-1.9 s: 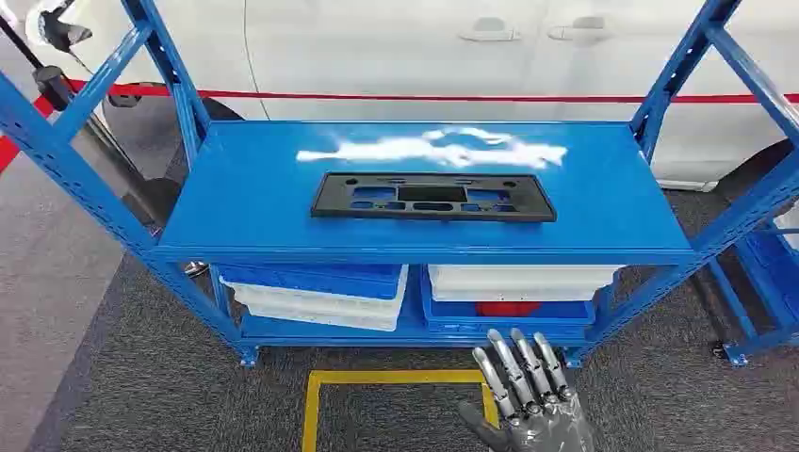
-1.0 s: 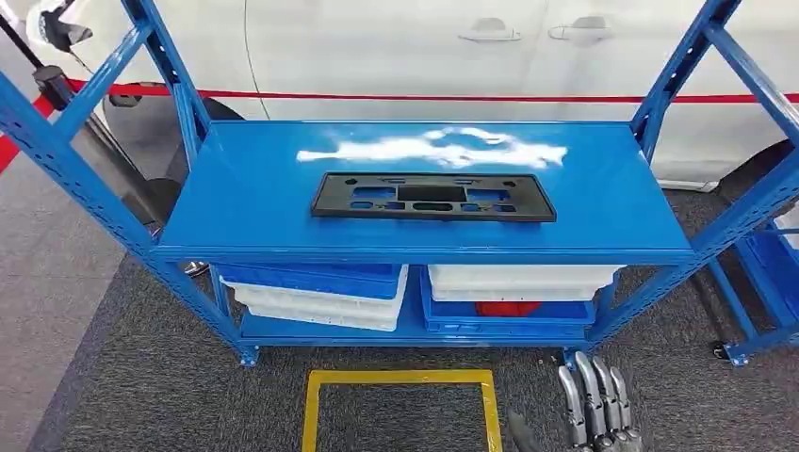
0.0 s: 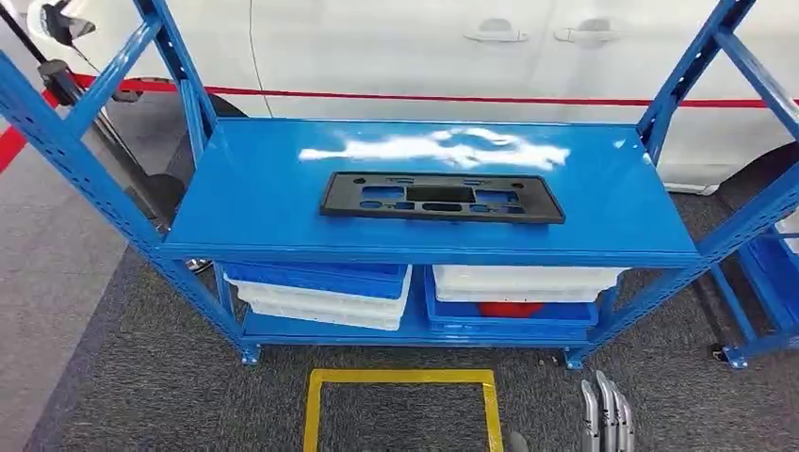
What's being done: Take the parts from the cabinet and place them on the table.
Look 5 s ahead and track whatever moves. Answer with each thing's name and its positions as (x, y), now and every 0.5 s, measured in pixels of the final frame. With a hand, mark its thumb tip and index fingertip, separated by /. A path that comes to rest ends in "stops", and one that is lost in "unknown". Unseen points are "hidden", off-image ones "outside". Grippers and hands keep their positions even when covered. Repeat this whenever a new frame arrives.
black license plate holder: (442, 197) (418, 207) (425, 243) (431, 270) (426, 272) (421, 273) stops
right robot hand: (516, 435)/(584, 381) (509, 433)/(582, 378) (507, 435)/(580, 377) (495, 429)/(559, 367) (467, 412)/(510, 343) (440, 394)/(461, 318) (417, 368)/(424, 295) (403, 361)/(405, 289) (394, 355)/(393, 280) (386, 329)/(377, 256) (388, 326)/(373, 253)

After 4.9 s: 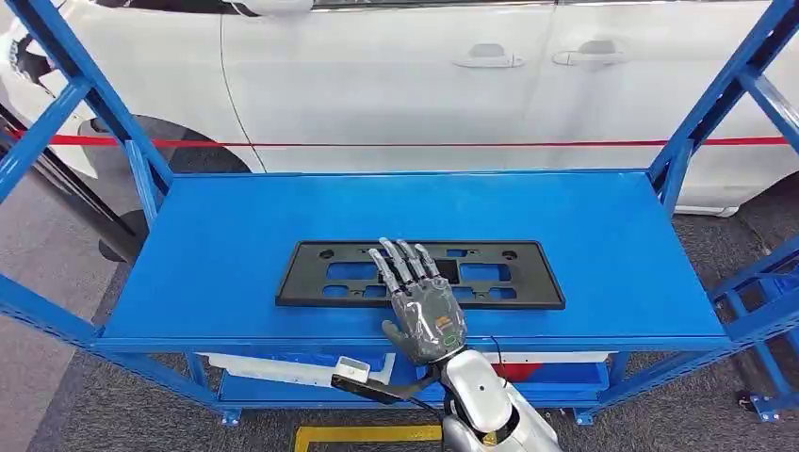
black license plate holder: (419, 273) (419, 273) (419, 273) (420, 274) (421, 275) (429, 285) (444, 276) (502, 227) (675, 194) (686, 267) (684, 293)
right robot hand: (386, 323)/(372, 251) (396, 336)/(377, 263) (421, 328)/(404, 257) (452, 320)/(437, 250) (467, 319)/(453, 268) (474, 325)/(458, 292) (492, 322)/(479, 289) (535, 305)/(540, 269) (613, 306)/(650, 307) (610, 384)/(642, 398) (604, 400)/(639, 416)

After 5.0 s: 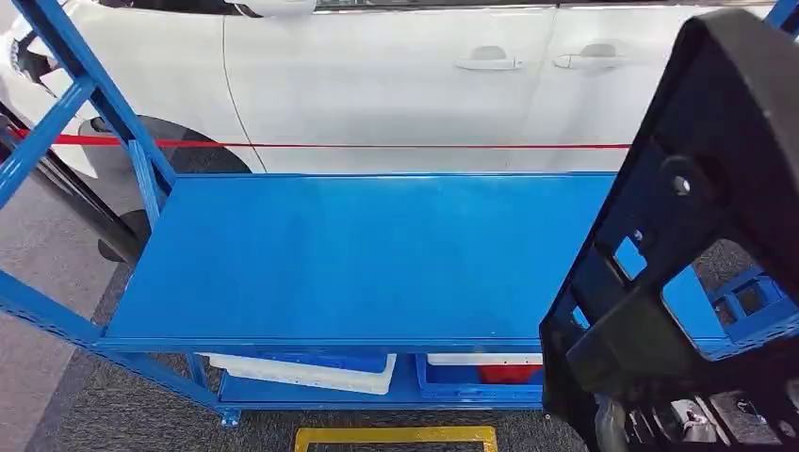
black license plate holder: (684, 293) (676, 309) (674, 318) (672, 324) (668, 327) (665, 329) stops
right robot hand: (604, 400)/(639, 416) (578, 425)/(612, 440) (567, 433)/(602, 447) (559, 437)/(595, 450) (555, 440)/(591, 450) outside outside outside outside outside outside

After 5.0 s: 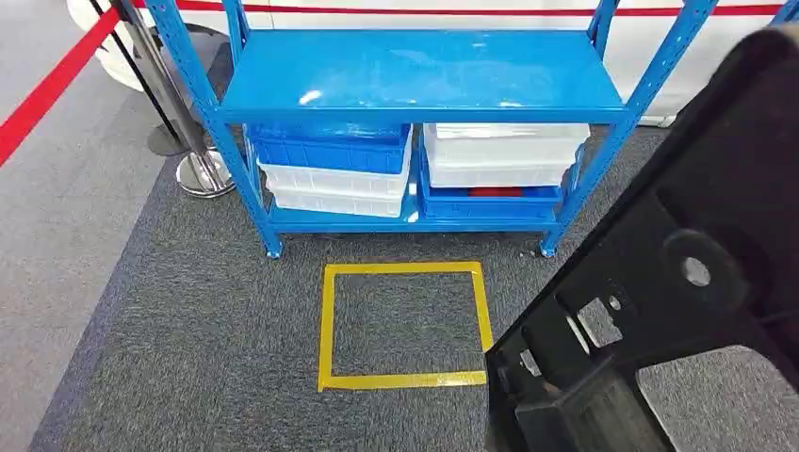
black license plate holder: (667, 333) (666, 331) (666, 329) (666, 326) (665, 326) (677, 332) (689, 333) (702, 340) (713, 345) (725, 351) (741, 366)
right robot hand: outside outside outside outside outside outside outside outside (620, 422)/(655, 444) (634, 422)/(669, 443) (657, 428)/(691, 445)

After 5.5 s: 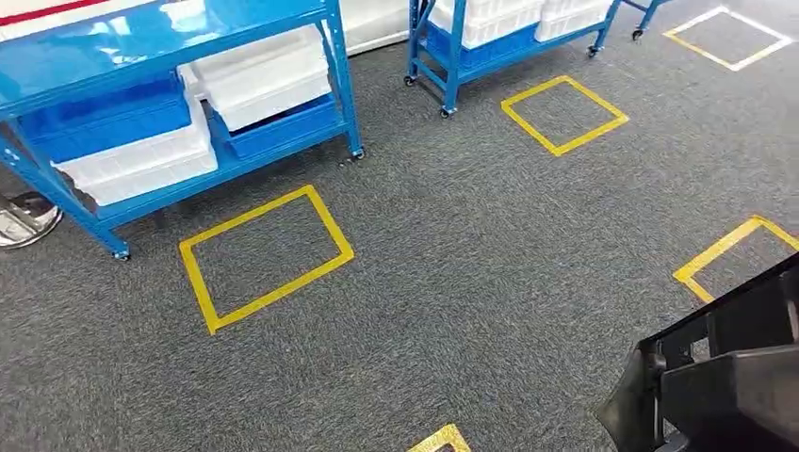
black license plate holder: (752, 381) (757, 374) (762, 369) (762, 370) (763, 371) (764, 372) stops
right robot hand: (682, 435)/(714, 447) (689, 424)/(722, 439) (694, 416)/(728, 433) (696, 417)/(730, 435) (698, 418)/(731, 436) (700, 419)/(734, 436) (703, 420)/(736, 437) stops

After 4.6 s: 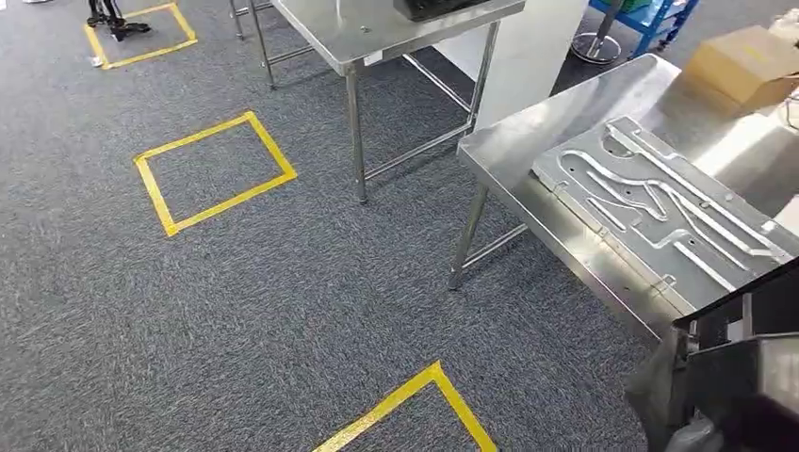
right robot hand: (705, 422)/(739, 438) (707, 423)/(741, 438) (711, 425)/(744, 439) (717, 428)/(750, 441) (720, 428)/(752, 442) (720, 428)/(753, 442) (719, 427)/(752, 442) (718, 429)/(751, 443) (718, 430)/(751, 444) (716, 429)/(748, 443) (712, 426)/(744, 440)

